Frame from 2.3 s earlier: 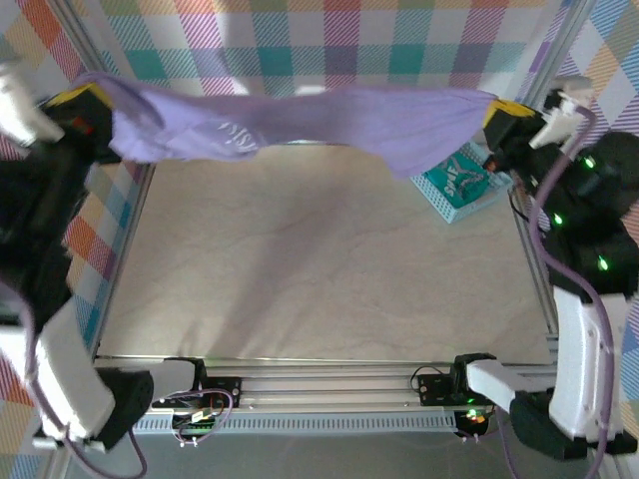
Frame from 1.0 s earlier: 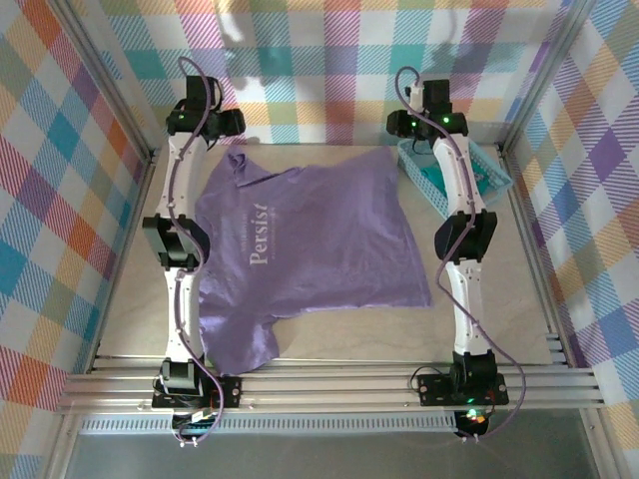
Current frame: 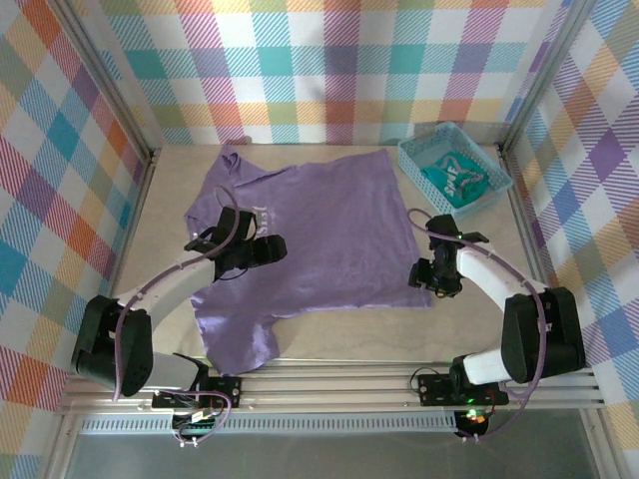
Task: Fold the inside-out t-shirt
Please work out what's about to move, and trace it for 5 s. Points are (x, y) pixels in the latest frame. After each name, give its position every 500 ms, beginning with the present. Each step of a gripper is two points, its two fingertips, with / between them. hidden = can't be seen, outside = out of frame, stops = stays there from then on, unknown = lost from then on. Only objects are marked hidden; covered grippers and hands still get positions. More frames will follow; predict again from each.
purple t-shirt: (300, 244) (300, 244) (300, 244) (299, 242) (299, 231) (299, 224) (298, 224) (298, 224) (301, 219) (289, 196) (317, 206)
robot's left gripper: (260, 254)/(282, 249) (263, 252)/(284, 247) (261, 254)/(283, 249) (253, 280)/(276, 275) (278, 243)/(300, 238) (246, 271)/(271, 266) (224, 330)/(248, 324) (232, 340)/(244, 337) (236, 323)/(236, 323) (151, 179)/(151, 179) (116, 91)/(117, 91)
robot's right gripper: (416, 285)/(436, 290) (418, 299)/(436, 305) (427, 306)/(432, 307) (418, 272)/(418, 272) (432, 241)/(432, 241) (431, 240)/(431, 240) (429, 237)/(429, 237) (428, 237)/(428, 237) (429, 236)/(429, 236) (459, 158)/(459, 158) (519, 119)/(519, 119)

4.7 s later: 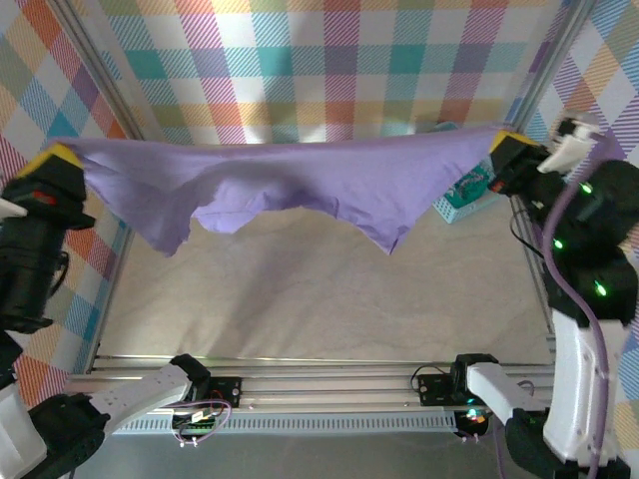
purple t-shirt: (280, 184) (327, 207) (298, 186) (242, 210) (292, 241) (301, 238) (299, 240) stops
robot's left gripper: (71, 144)/(71, 144) (155, 81)/(156, 81) (94, 82)/(94, 82) outside (139, 54)/(139, 54) (204, 112)/(212, 110) (196, 148)/(220, 141) (245, 233)/(268, 225) (261, 240)/(284, 233) (265, 246)/(288, 239) (273, 239)/(296, 233)
robot's right gripper: (501, 132)/(501, 132) (483, 103)/(483, 103) (484, 97)/(484, 97) (538, 125)/(538, 125) (473, 85)/(473, 85) (386, 114)/(396, 116) (385, 160)/(401, 160) (409, 272)/(429, 276) (419, 288)/(434, 294) (424, 290)/(428, 292) (428, 273)/(430, 273)

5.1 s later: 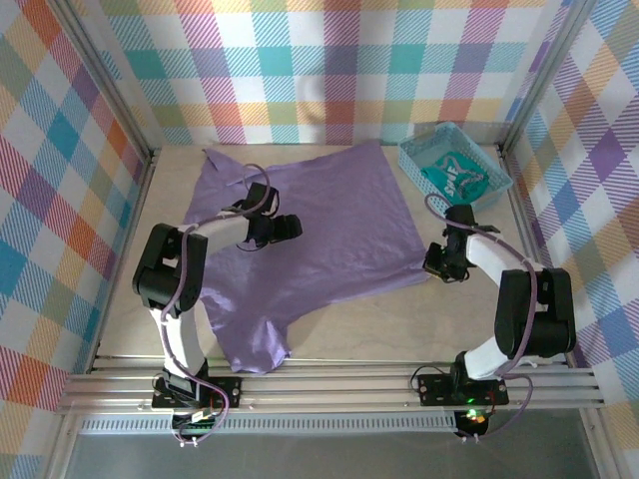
robot's left gripper: (274, 237)/(297, 231) (268, 251)/(292, 246) (236, 323)/(258, 315) (241, 307)/(264, 299) (221, 209)/(241, 197) (226, 193)/(245, 182) (233, 178)/(251, 167) (221, 190)/(242, 177) (223, 287)/(246, 276) (222, 335)/(241, 326) (222, 356)/(239, 349)
robot's right gripper: (431, 271)/(432, 272) (434, 271)/(435, 271) (430, 265)/(432, 265) (429, 266)/(430, 266) (427, 264)/(428, 264) (427, 265)/(428, 265) (427, 259)/(428, 259) (427, 255)/(428, 256) (420, 259)/(421, 259) stops

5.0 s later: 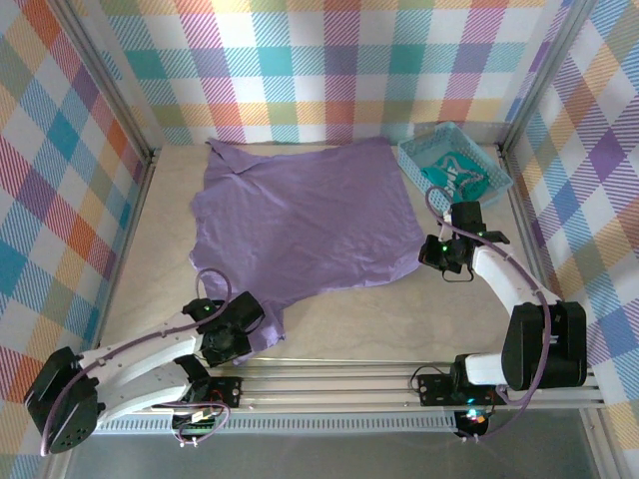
purple t-shirt: (298, 232) (298, 231) (298, 231) (299, 222) (300, 214) (300, 209) stops
robot's left gripper: (222, 356)/(239, 349) (231, 354)/(240, 351) (234, 341)/(235, 341) (222, 299)/(222, 299) (213, 260)/(213, 260) (212, 228)/(212, 228) (206, 223)/(206, 223) (203, 222)/(203, 222) (205, 214)/(209, 212) (203, 239)/(217, 228) (219, 263)/(232, 251)
robot's right gripper: (422, 258)/(423, 258) (422, 258)/(423, 258) (423, 261)/(424, 261) (425, 255)/(426, 255) (423, 236)/(425, 236) (420, 227)/(422, 228) (416, 216)/(419, 217) (412, 210)/(415, 211) (403, 198)/(412, 200) (388, 214)/(401, 216) (390, 226)/(402, 228)

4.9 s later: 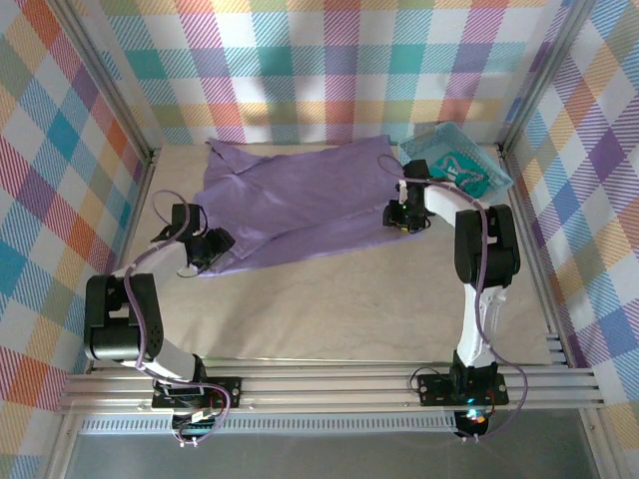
purple t-shirt: (299, 206) (311, 215) (314, 222) (318, 230) stops
robot's left gripper: (215, 256)/(229, 243) (226, 275)/(239, 263) (219, 281)/(233, 268) (216, 283)/(226, 271) (215, 283)/(225, 271) (215, 283)/(226, 271) (214, 284)/(226, 270) (234, 262)/(250, 250) (280, 236)/(296, 233) (279, 240)/(291, 240) (284, 238)/(288, 238)
robot's right gripper: (387, 224)/(399, 226) (407, 255)/(416, 256) (338, 256)/(351, 249) (258, 285)/(264, 270) (250, 285)/(253, 274) (257, 269)/(257, 269) (296, 220)/(306, 218) (357, 246)/(370, 245) (372, 255)/(386, 256) stops

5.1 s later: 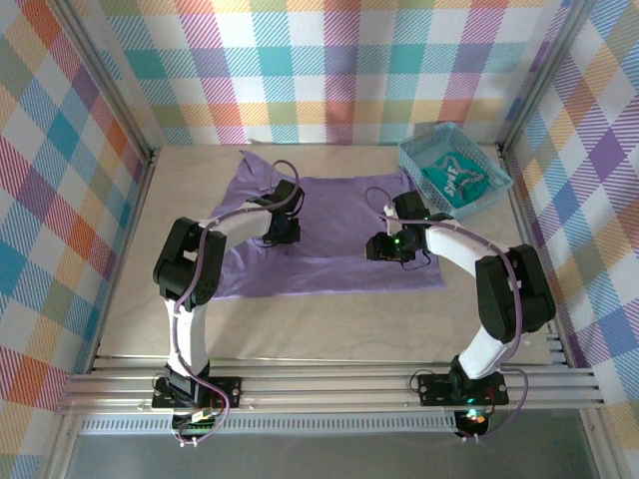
purple t-shirt: (319, 234) (319, 234) (320, 235) (321, 247) (321, 260) stops
light blue plastic basket: (454, 172) (454, 172) (454, 172) (454, 172) (457, 171) (464, 170) (472, 169) stops
teal printed garment: (455, 179) (455, 179) (455, 179) (455, 179) (458, 178) (465, 177) (473, 175) stops
robot's left gripper: (284, 236)/(287, 236) (284, 222)/(296, 222) (237, 260)/(254, 252) (223, 309)/(238, 297) (227, 241)/(242, 229) (235, 222)/(251, 211) (237, 218)/(253, 208) (238, 207)/(255, 199) (238, 185)/(254, 178) (239, 178)/(252, 171) (244, 171)/(246, 170)
robot's right gripper: (369, 255)/(383, 256) (374, 255)/(389, 256) (398, 262)/(412, 266) (406, 290)/(420, 295) (398, 216)/(418, 220) (399, 191)/(418, 193) (407, 192)/(426, 194) (413, 194)/(416, 194) (412, 193)/(412, 193) (409, 193)/(410, 193) (407, 192)/(407, 192)

